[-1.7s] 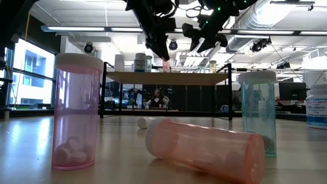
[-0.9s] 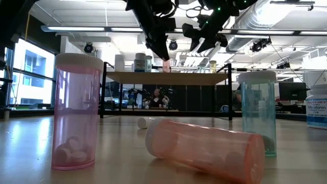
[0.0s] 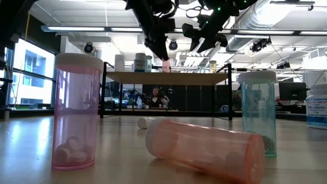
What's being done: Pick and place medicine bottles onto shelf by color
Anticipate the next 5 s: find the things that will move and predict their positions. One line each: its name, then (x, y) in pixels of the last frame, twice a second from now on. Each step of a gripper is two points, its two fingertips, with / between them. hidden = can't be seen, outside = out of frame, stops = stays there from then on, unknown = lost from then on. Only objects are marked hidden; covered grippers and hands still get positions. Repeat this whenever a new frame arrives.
robot's left gripper: (164, 60)/(166, 60) (165, 59)/(166, 58) (165, 49)/(167, 48) (159, 32)/(160, 30) (146, 24)/(147, 20) (127, 30)/(128, 26) (107, 29)/(108, 23) (96, 24)/(97, 17) (104, 6)/outside outside outside
robot's right gripper: (191, 51)/(197, 53) (191, 51)/(197, 53) (191, 51)/(197, 53) (191, 51)/(197, 53) (193, 47)/(199, 48) (199, 37)/(205, 39) (204, 24)/(210, 28) (213, 13)/(219, 21) (245, 18)/(252, 29) (265, 29)/(274, 39) (298, 60)/(313, 66)

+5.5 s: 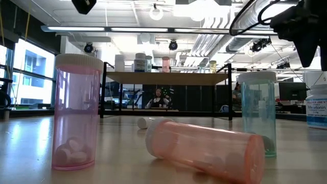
white melatonin bottle with blue label: (320, 106) (320, 106) (320, 106) (322, 107) (312, 100) (274, 76) (235, 53) (197, 29) (200, 21) (203, 27) (191, 60)
robot's left gripper: outside outside outside outside outside (118, 9)/outside (118, 17)/(117, 8) (115, 24)/(115, 16) stops
robot's right gripper: (309, 68)/outside (315, 77)/outside (316, 88)/outside (324, 93)/outside (309, 84)/(325, 83) (262, 51)/(276, 54) (216, 28)/(226, 34) (202, 19)/(209, 24) (204, 11)/(209, 15) (209, 18)/(212, 22) (212, 39)/(212, 42)

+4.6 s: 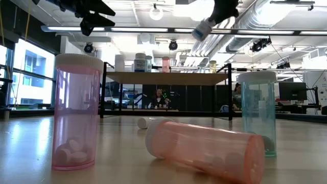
white melatonin bottle with blue label: (204, 29) (188, 68) (174, 102) (169, 114) (169, 114) (169, 114) (169, 114) (169, 114) (169, 114) (170, 114) (172, 114)
robot's left gripper: (115, 24)/(115, 15) (115, 25)/(116, 17) (115, 27)/(116, 18) (114, 27)/(116, 18) (114, 24)/(115, 10) (107, 14)/outside (103, 7)/outside stops
robot's right gripper: (209, 23)/(212, 26) (211, 41)/(211, 44) (212, 45)/(212, 47) (205, 36)/(204, 39) (193, 29)/(187, 33) (186, 45)/(173, 45) (179, 70)/(162, 67) (175, 92)/(157, 87) (175, 107)/(157, 103) (180, 113)/(161, 110) (180, 120)/(162, 117)

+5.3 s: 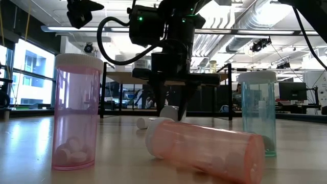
white melatonin bottle with blue label: (173, 114) (177, 114) (176, 103) (176, 91) (174, 51) (173, 11) hidden hidden hidden (191, 2) hidden
slim white medicine tube: (153, 122) (153, 122) (149, 122) (146, 123) stops
robot's left gripper: (103, 7)/outside (103, 7)/outside (103, 7)/outside (103, 7)/outside (105, 3)/outside (112, 6)/outside outside outside outside outside (123, 0)/outside
robot's right gripper: (182, 122)/(168, 120) (180, 121)/(167, 118) (173, 111)/(164, 109) (164, 86)/(159, 86) (154, 30)/(153, 35) outside outside outside outside outside outside

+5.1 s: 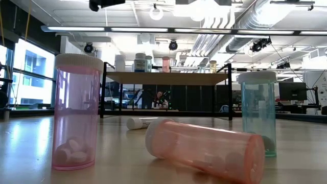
white melatonin bottle with blue label: hidden hidden (154, 1) (149, 4) (144, 5) (143, 4) (143, 7) (145, 8) (146, 7) stops
robot's left gripper: (126, 1)/outside (131, 2)/outside (140, 5)/outside (146, 9)/outside (144, 13)/(151, 6) (145, 11)/(150, 7) (145, 15)/(149, 13) (147, 17)/(150, 15) (149, 15)/(152, 12) (149, 12)/(152, 9) (149, 13)/(152, 9)

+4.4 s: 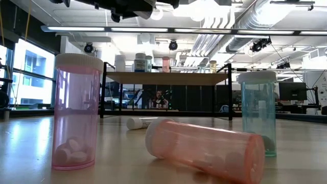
white melatonin bottle with blue label: (147, 5) (147, 6) (149, 7) (158, 9) (168, 10) (175, 17) (172, 46) (173, 61) (175, 65) stops
robot's left gripper: (149, 12)/(152, 8) (149, 12)/(152, 9) (149, 12)/(153, 8) (147, 15)/(152, 10) (142, 14)/(148, 10) (139, 14)/(146, 10) (139, 14)/(146, 10) (139, 14)/(146, 10) (139, 14)/(146, 10) (139, 17)/(146, 13) (140, 20)/(146, 15)
robot's right gripper: outside outside outside/(149, 0) outside/(152, 5) (163, 0)/(166, 5) (176, 11)/(179, 13) (170, 44)/(174, 47) (168, 60)/(171, 63) (171, 63)/(174, 65) (170, 61)/(175, 64) (173, 47)/(178, 52)

